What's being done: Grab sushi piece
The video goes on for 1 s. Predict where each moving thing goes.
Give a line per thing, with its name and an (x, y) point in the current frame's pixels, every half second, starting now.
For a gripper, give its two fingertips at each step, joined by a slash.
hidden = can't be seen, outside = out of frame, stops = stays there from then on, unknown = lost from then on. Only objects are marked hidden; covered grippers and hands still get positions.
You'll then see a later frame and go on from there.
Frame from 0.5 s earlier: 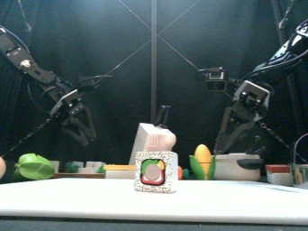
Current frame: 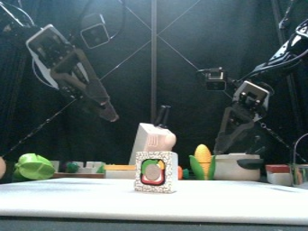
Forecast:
left gripper: (117, 120)/(107, 118) (149, 137)/(112, 124) (159, 153)/(116, 135)

